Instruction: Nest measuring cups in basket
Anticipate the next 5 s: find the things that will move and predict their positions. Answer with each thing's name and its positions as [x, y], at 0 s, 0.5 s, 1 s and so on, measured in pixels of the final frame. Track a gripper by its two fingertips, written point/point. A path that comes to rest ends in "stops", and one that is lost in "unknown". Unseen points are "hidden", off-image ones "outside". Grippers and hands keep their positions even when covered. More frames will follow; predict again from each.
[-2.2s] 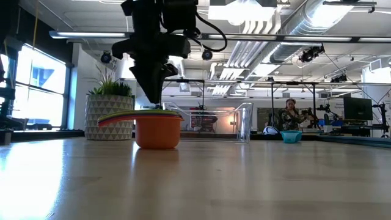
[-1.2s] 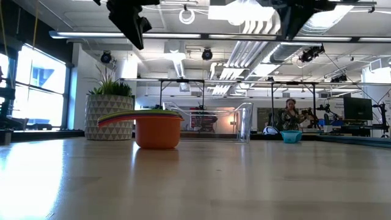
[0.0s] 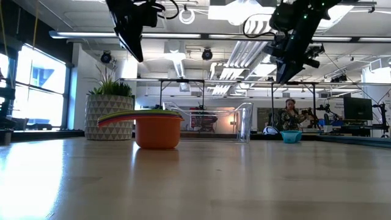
teal measuring cup: [291, 136] [291, 136] [291, 136] [291, 136] [291, 136] [291, 136] [291, 135] [291, 127] [287, 113] [282, 98] [278, 87]
robot's left gripper: [141, 61]/[141, 61] [139, 66]/[139, 65] [145, 65]/[146, 65] [145, 65]/[146, 65] [145, 65]/[145, 65] [145, 65]/[145, 65] [145, 65]/[145, 65] [145, 65]/[146, 65] [141, 63]/[141, 61] [132, 78]/[132, 77] [124, 97]/[124, 96]
robot's right gripper: [276, 84]/[280, 84] [269, 97]/[273, 98] [266, 96]/[272, 98] [272, 99]/[280, 101] [274, 119]/[282, 120] [276, 132]/[285, 132] [281, 136]/[283, 136] [284, 127]/[284, 127] [280, 98]/[280, 98] [278, 86]/[278, 86] [267, 80]/[267, 80]

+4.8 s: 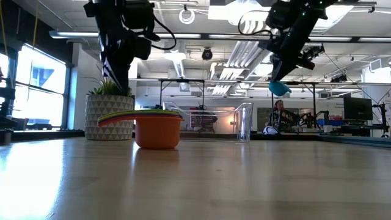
teal measuring cup: [279, 89] [277, 84] [274, 79] [271, 74] [271, 74] [270, 73] [245, 63] [215, 44] [197, 15] [185, 43] [175, 71]
robot's left gripper: [126, 91]/[126, 90] [117, 109]/[117, 108] [115, 121]/[115, 120] [120, 119]/[120, 118] [123, 124]/[123, 123] [148, 120]/[149, 118] [135, 112]/[135, 110] [131, 66]/[131, 64] [126, 55]/[126, 52] [103, 71]/[104, 69] [102, 71]/[103, 70]
robot's right gripper: [272, 83]/[272, 83] [265, 77]/[265, 77] [264, 69]/[264, 69] [264, 67]/[264, 67] [264, 67]/[264, 67] [263, 67]/[263, 67] [244, 55]/[244, 55] [213, 34]/[213, 34] [197, 5]/[197, 5] [179, 32]/[179, 32] [160, 62]/[160, 62]

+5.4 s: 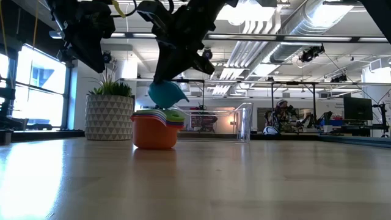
teal measuring cup: [166, 94] [165, 95] [164, 100] [162, 105] [160, 110] [158, 115] stops
robot's left gripper: [102, 71]/[103, 70] [102, 71]/[103, 70] [102, 71]/[103, 70] [102, 71]/[103, 70] [102, 71]/[103, 70] [102, 71]/[103, 70] [102, 71]/[103, 70] [104, 70]/[105, 69] [106, 70]/[107, 68] [111, 67]/[113, 66] [111, 68]/[113, 66]
robot's right gripper: [157, 84]/[157, 84] [157, 84]/[157, 85] [154, 90]/[155, 91] [152, 89]/[157, 92] [178, 82]/[182, 85] [247, 82]/[249, 82] [314, 100]/[317, 100] [369, 93]/[372, 95] outside outside outside

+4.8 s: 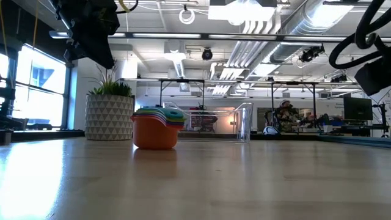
dark purple measuring cup: hidden hidden [305, 81] [210, 52] [168, 66] [161, 87] [160, 99] [161, 106] [161, 112] stops
robot's left gripper: [111, 67]/[113, 66] [110, 71]/[111, 69] [107, 83]/[108, 81] [91, 88]/[91, 87] [75, 87]/[74, 86] [68, 75]/[67, 74] [66, 62]/[66, 61] [66, 59]/[65, 57] [65, 59]/[65, 58] [60, 57]/[59, 55] [61, 44]/[60, 43]
robot's right gripper: outside outside [300, 91]/[301, 91] [209, 63]/[209, 63] [175, 73]/[175, 73] [171, 98]/[171, 98] [167, 104]/[167, 104] [166, 105]/[169, 106] [173, 106]/[178, 108] [192, 111]/[197, 112] [186, 117]/[191, 119]

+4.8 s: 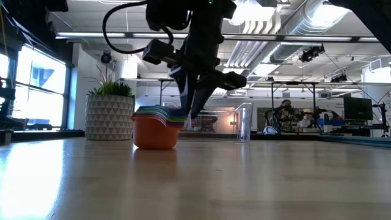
robot's left gripper: [59, 52]/[58, 50] [58, 33]/[56, 31] [72, 30]/[71, 27] [87, 12]/[85, 9] [92, 19]/[90, 16] [101, 49]/[99, 46] [103, 55]/[102, 54] stops
robot's right gripper: [187, 118]/[192, 119] [188, 114]/[193, 115] [186, 87]/[191, 88] [178, 72]/[183, 74] [180, 59]/[185, 61] [179, 55]/[185, 57] [179, 54]/[185, 56] [173, 51]/[178, 53] [166, 50]/[171, 53] [163, 49]/[176, 57] [157, 75]/[192, 90]

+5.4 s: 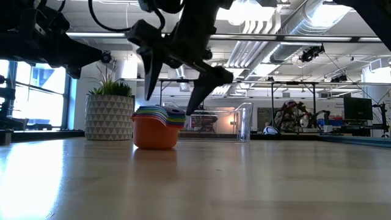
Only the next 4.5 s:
nested measuring cups with orange outer cup: [156, 128] [156, 128] [156, 128] [159, 126] [165, 124] [164, 122] [156, 103] [152, 82] [177, 71] [200, 79]
teal measuring cup: [158, 116] [158, 116] [158, 116] [160, 114] [159, 111] [158, 110] [151, 90] [149, 70] [177, 61] [201, 70]
dark purple measuring cup: [158, 112] [158, 112] [158, 112] [161, 109] [157, 107] [156, 106] [149, 86] [148, 66] [177, 57] [201, 67]
robot's right gripper: [149, 100]/[188, 115] [144, 126]/[185, 137] [152, 127]/[176, 133] [155, 128]/[169, 132] [149, 125]/[152, 127] [146, 124]/[149, 125] [134, 104]/[137, 106] [142, 78]/[144, 80] [177, 65]/[178, 67] [206, 74]/[206, 75]

